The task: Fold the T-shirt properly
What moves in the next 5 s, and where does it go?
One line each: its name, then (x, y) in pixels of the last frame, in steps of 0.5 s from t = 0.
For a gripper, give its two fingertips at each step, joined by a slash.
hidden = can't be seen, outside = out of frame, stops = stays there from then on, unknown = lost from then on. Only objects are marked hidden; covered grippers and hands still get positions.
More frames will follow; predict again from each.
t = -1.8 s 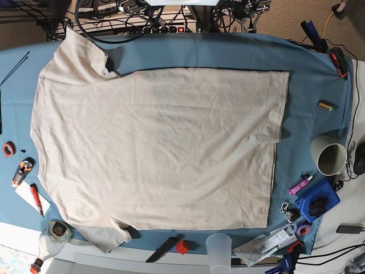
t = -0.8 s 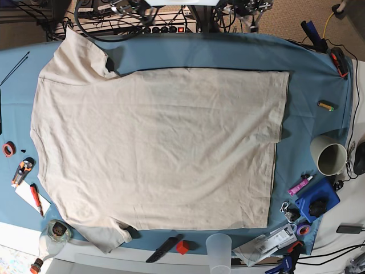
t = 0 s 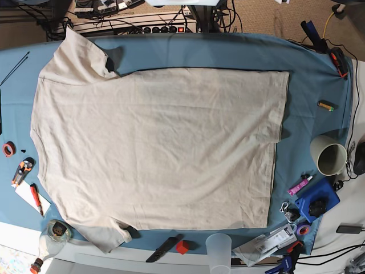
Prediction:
robot's left gripper: outside outside (274, 1)/(274, 1) (278, 11)/(277, 11) (279, 14)/(278, 14) (279, 14)/(278, 14) (279, 20)/(278, 20) (288, 62)/(279, 60) (298, 85)/(286, 84) (288, 86)/(277, 86) (279, 84)/(270, 85)
robot's right gripper: outside outside (53, 7)/(53, 7) (25, 39)/(22, 40) (36, 41)/(22, 43) (71, 30)/(62, 30) (80, 38)/(73, 37) (83, 39)/(76, 38) (83, 39)/(76, 39) (83, 43)/(74, 44) (82, 45)/(73, 46)

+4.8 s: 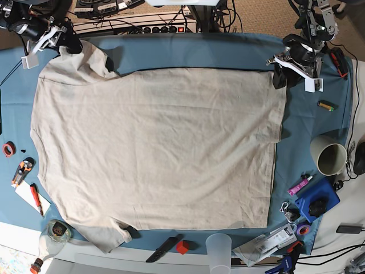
beige T-shirt: (152, 145) (151, 146) (150, 145) (153, 142) (164, 127) (166, 126) (162, 134) (165, 135) stops
robot's left gripper: (286, 85)/(276, 86) (270, 83)/(269, 84) (260, 81)/(260, 81) (268, 68)/(267, 68) (292, 53)/(291, 53) (301, 56)/(300, 57) (310, 78)/(309, 78) (304, 71)/(303, 71) (289, 62)/(280, 62) (266, 56)/(257, 55) (259, 54)/(259, 54)
robot's right gripper: (82, 44)/(73, 46) (82, 45)/(73, 46) (75, 46)/(75, 46) (55, 46)/(54, 47) (55, 33)/(54, 33) (46, 46)/(45, 46) (36, 71)/(36, 71) (51, 77)/(50, 77) stops

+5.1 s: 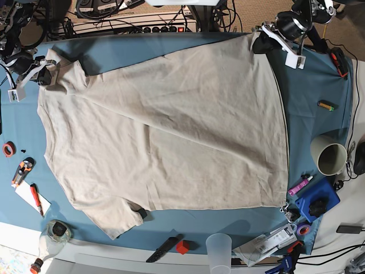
beige T-shirt: (165, 134) (164, 131) (165, 130) (165, 134) (164, 139) (163, 146) (163, 153) (163, 157) stops
robot's left gripper: (257, 52)/(256, 52) (279, 59)/(279, 59) (293, 56)/(292, 56) (298, 73)/(297, 73) (293, 85)/(292, 85) (294, 107)/(293, 107) (292, 134)/(291, 134) (289, 149)/(288, 149) (286, 150)/(285, 150) (286, 150)/(285, 150) (289, 163)/(287, 163)
robot's right gripper: (51, 76)/(50, 76) (53, 75)/(52, 75) (51, 64)/(50, 64) (51, 64)/(50, 64) (56, 79)/(55, 80) (54, 101)/(53, 101) (57, 134)/(56, 134) (62, 153)/(62, 153) (67, 155)/(67, 155) (64, 158)/(63, 157) (63, 160)/(62, 160)

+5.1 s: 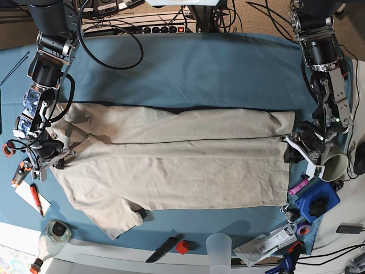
beige T-shirt: (163, 159) (163, 159) (163, 159) (163, 159) (163, 159) (163, 159) (163, 159) (163, 159) (164, 158) (169, 150) (175, 134)
robot's left gripper: (290, 163)/(285, 163) (280, 156)/(272, 155) (278, 147)/(272, 145) (289, 134)/(279, 132) (290, 125)/(279, 124) (285, 124)/(274, 123) (284, 124)/(273, 123) (281, 123)/(277, 122) (275, 121)/(274, 120) (296, 117)/(295, 117) (309, 92)/(308, 91)
robot's right gripper: (63, 160)/(62, 160) (62, 159)/(57, 158) (50, 160)/(45, 159) (52, 152)/(46, 151) (36, 145)/(31, 143) (38, 120)/(33, 118) (48, 109)/(43, 107) (55, 111)/(54, 110) (52, 109)/(51, 109) (42, 109)/(42, 108) (42, 93)/(42, 93)

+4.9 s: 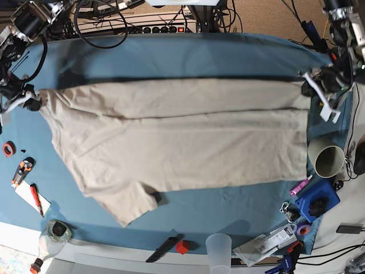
beige T-shirt: (176, 138) (174, 119) (172, 105) (172, 105) (172, 105) (172, 105) (173, 105) (173, 104) (174, 104) stops
robot's left gripper: (304, 96)/(303, 96) (307, 76)/(306, 76) (306, 67)/(305, 67) (311, 72)/(300, 68) (317, 102)/(304, 97) (319, 114)/(306, 109) (319, 114)/(306, 109) (318, 115)/(305, 109) (318, 115)/(305, 109) (317, 115)/(304, 109) (310, 112)/(297, 108)
robot's right gripper: (41, 103)/(40, 102) (47, 70)/(47, 69) (38, 61)/(38, 60) (30, 70)/(26, 69) (11, 110)/(6, 109) (36, 149)/(32, 148) (60, 164)/(55, 163) (80, 155)/(79, 154) (77, 139)/(76, 139) (77, 114)/(77, 114) (71, 115)/(71, 115)

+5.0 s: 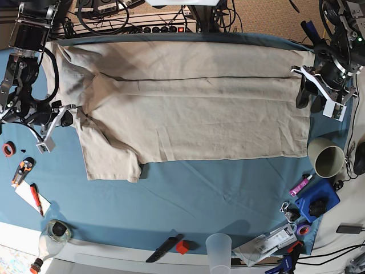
robot's left gripper: (310, 112)/(297, 108) (312, 112)/(298, 107) (312, 112)/(298, 107) (315, 118)/(301, 114) (306, 143)/(293, 140) (308, 143)/(296, 143) (310, 144)/(299, 145) (305, 145)/(304, 145) (300, 141)/(300, 141) (301, 148)/(300, 148) (304, 139)/(303, 139)
robot's right gripper: (71, 115)/(71, 115) (48, 167)/(41, 167) (81, 164)/(74, 163) (94, 159)/(88, 158) (97, 156)/(91, 155) (97, 155)/(91, 154) (97, 155)/(91, 154) (94, 152)/(93, 152) (86, 152)/(86, 152) (86, 162)/(85, 162) (78, 153)/(77, 153)

